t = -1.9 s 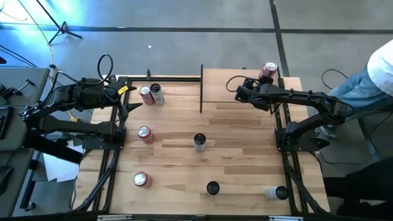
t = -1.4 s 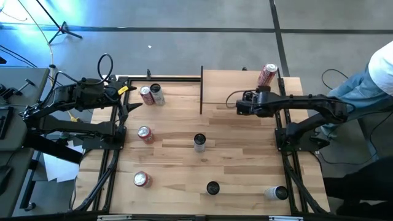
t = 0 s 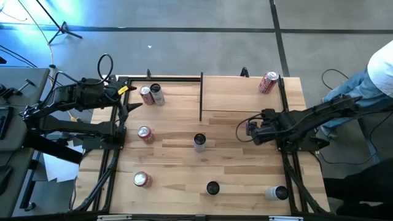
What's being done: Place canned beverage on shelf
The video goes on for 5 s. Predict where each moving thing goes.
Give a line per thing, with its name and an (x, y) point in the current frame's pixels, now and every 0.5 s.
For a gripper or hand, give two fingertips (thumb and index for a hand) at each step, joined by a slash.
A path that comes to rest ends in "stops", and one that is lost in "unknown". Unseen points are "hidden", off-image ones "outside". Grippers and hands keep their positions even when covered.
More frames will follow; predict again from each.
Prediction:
robot's right gripper: (251, 129)/(262, 129) (252, 130)/(255, 131) (252, 133)/(253, 133) (253, 151)/(256, 150) (265, 180)/(268, 177) (256, 183)/(263, 179) (258, 185)/(265, 180) (280, 185)/(286, 177) (282, 186)/(286, 177) (284, 194)/(287, 183) (288, 203)/(292, 191)

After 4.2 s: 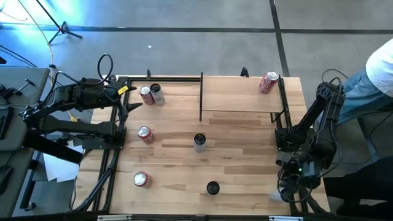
silver can with black top: (280, 196) (280, 196) (280, 196) (280, 197) (280, 192) (279, 186) stops
robot's right gripper: (281, 186)/(284, 177) (287, 199)/(291, 188) (287, 204)/(291, 191) (285, 202)/(289, 189) (284, 199)/(287, 186) (286, 189)/(289, 174) (288, 192)/(290, 176) (287, 197)/(288, 180) (285, 195)/(288, 179) stops

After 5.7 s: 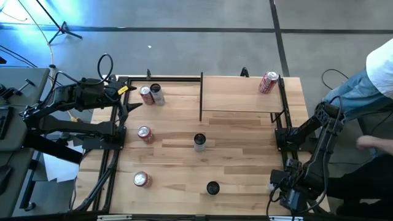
silver can with black top: (278, 187) (280, 186) (278, 181) (263, 167) (240, 147) (232, 138) (227, 133) (223, 127) (221, 127) (221, 129) (221, 131)
human hand: (361, 148)/(357, 144) (371, 147)/(367, 143) (380, 148)/(376, 144) (377, 149)/(373, 145) (377, 149)/(373, 144) (377, 150)/(372, 145) (376, 151)/(372, 147) stops
robot's right gripper: (282, 193)/(286, 178) (285, 192)/(287, 181) (285, 184)/(287, 173) (266, 168)/(267, 157) (242, 149)/(244, 139) (224, 138)/(228, 129) (224, 135)/(229, 127) (224, 132)/(228, 124) (223, 133)/(228, 123) (223, 134)/(228, 124) (222, 137)/(226, 126)

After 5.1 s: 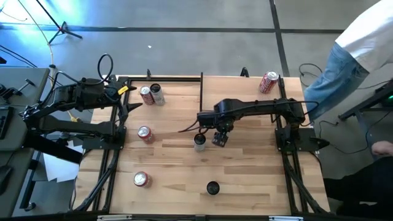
human hand: (376, 153)/(372, 149) (375, 155)/(371, 150) (374, 151)/(370, 146) (364, 129)/(361, 122) (341, 87)/(337, 81) (317, 46)/(313, 40) (306, 25)/(302, 22) (314, 35)/(310, 36) (322, 46)/(319, 50) (327, 52)/(324, 59) outside
robot's right gripper: (221, 137)/(226, 126) (220, 134)/(226, 123) (219, 136)/(230, 132) (215, 142)/(226, 141) (211, 138)/(223, 137) (212, 128)/(221, 128) (215, 130)/(224, 129) (223, 137)/(229, 136) (225, 138)/(229, 137) (221, 138)/(229, 137) (219, 138)/(227, 136)

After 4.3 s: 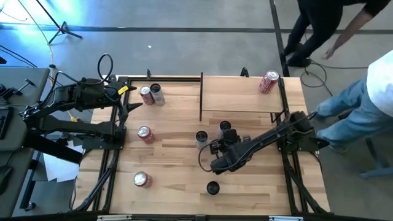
robot's right gripper: (222, 137)/(228, 136) (220, 139)/(228, 137) (218, 134)/(226, 132) (216, 135)/(224, 132) (216, 136)/(224, 133) (216, 133)/(224, 131) (213, 133)/(221, 131) (212, 133)/(222, 130) (212, 131)/(222, 128) (213, 131)/(225, 128) (215, 128)/(228, 126)

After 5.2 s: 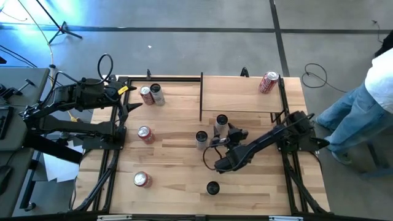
silver can with black top: (221, 125) (220, 124) (220, 124) (220, 124) (220, 125) (221, 125) (227, 118) (238, 107) (242, 98) (247, 88) (246, 85)
robot's right gripper: (215, 126)/(228, 123) (214, 124)/(227, 122) (213, 123)/(226, 121) (213, 121)/(226, 118) (214, 122)/(223, 121) (215, 124)/(224, 122) (221, 115)/(232, 112) (233, 101)/(243, 98) (238, 88)/(249, 87) (242, 83)/(253, 83) (241, 81)/(251, 82)

